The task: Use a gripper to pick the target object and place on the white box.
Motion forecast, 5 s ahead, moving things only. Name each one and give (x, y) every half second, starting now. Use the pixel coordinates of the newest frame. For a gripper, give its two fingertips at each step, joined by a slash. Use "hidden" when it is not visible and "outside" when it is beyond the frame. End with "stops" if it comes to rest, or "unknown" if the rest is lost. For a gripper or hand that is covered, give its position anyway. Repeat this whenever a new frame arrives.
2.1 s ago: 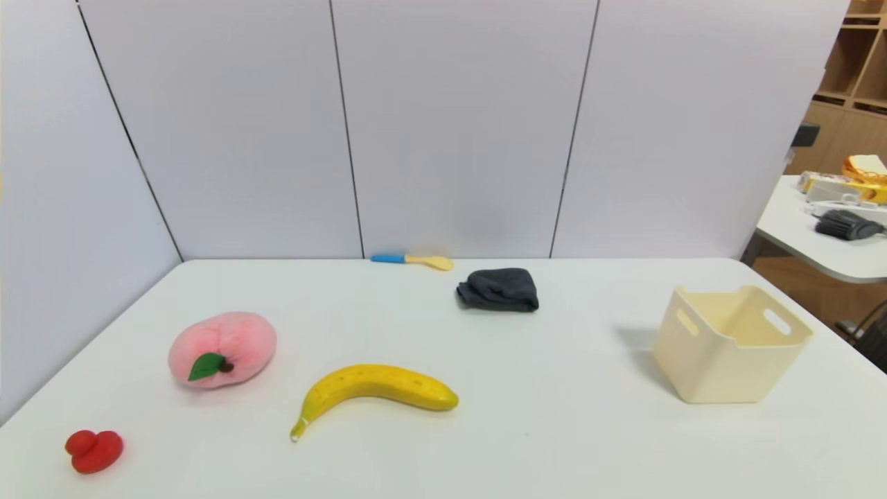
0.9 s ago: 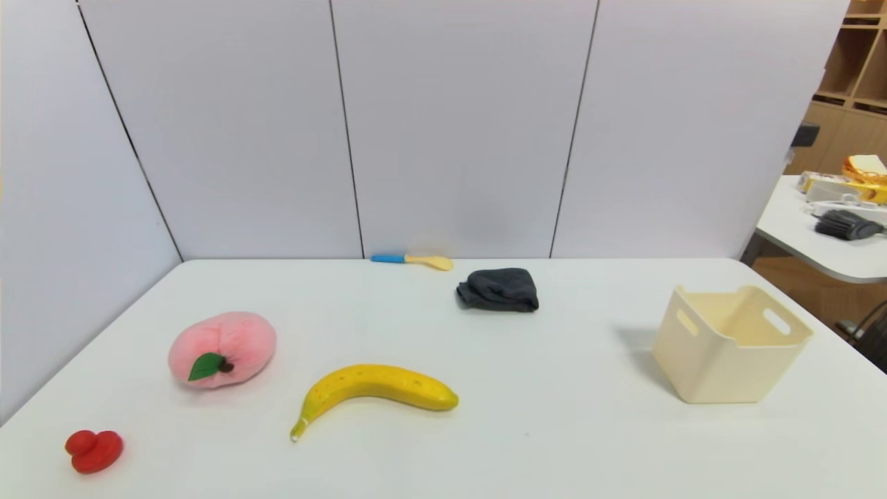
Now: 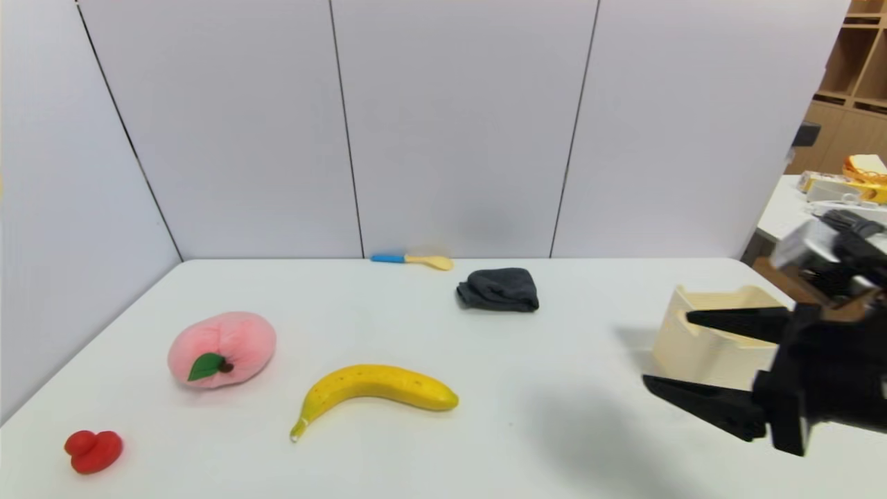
yellow banana: (373, 387) (373, 387) (373, 387) (373, 387) (372, 388) (371, 391) (381, 375) (392, 359) (425, 334) (523, 282) (621, 230)
robot's right gripper: (644, 392)/(687, 330) (490, 396)/(524, 333) (389, 394)/(421, 328) (370, 397)/(400, 337) (375, 406)/(402, 348) (375, 408)/(401, 350) (385, 392)/(396, 366) (392, 384)/(399, 366) (423, 346)/(431, 330) (498, 259)/(507, 246) (612, 225)/(624, 215)

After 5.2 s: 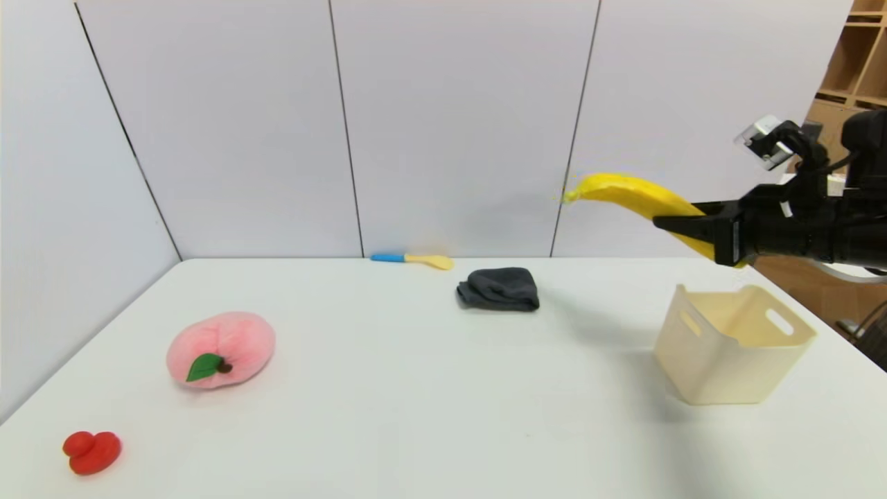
yellow banana: (660, 209) (688, 222) (707, 236) (717, 245) (718, 250) (718, 254) (716, 263) (705, 258) (694, 260) (687, 264) (686, 267)
robot's right gripper: (656, 226)/(669, 217) (691, 238)/(705, 231) (710, 253)/(724, 246) (715, 264)/(730, 259) (720, 264)/(734, 259) (712, 271)/(724, 265) (716, 282)/(728, 276) (701, 277)/(712, 270) (689, 273)/(701, 265) (682, 280)/(694, 272) (682, 283)/(693, 275)

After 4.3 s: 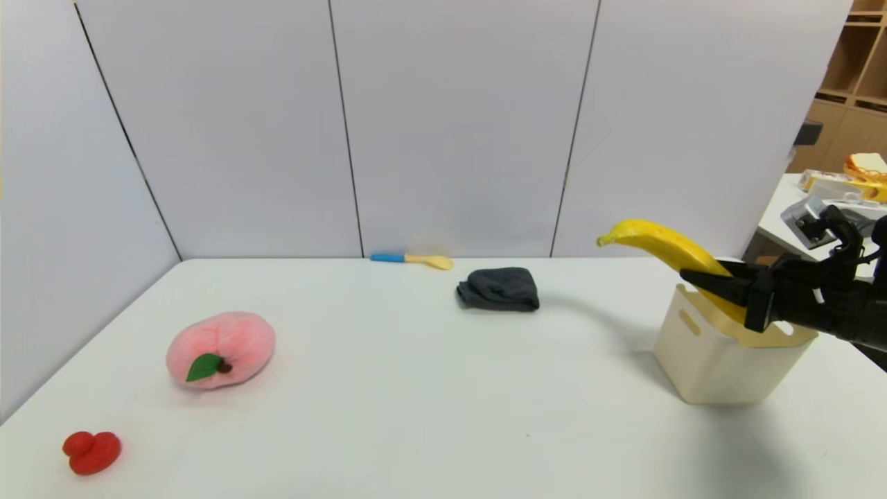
yellow banana: (687, 263) (687, 266) (690, 273) (719, 305) (711, 309) stops
robot's right gripper: (684, 280)/(695, 271) (682, 282)/(693, 274) (681, 287)/(695, 276) (675, 291)/(704, 269) (695, 276)/(732, 249) (765, 228)/(819, 209) (831, 263)/outside (857, 410)/outside outside outside outside

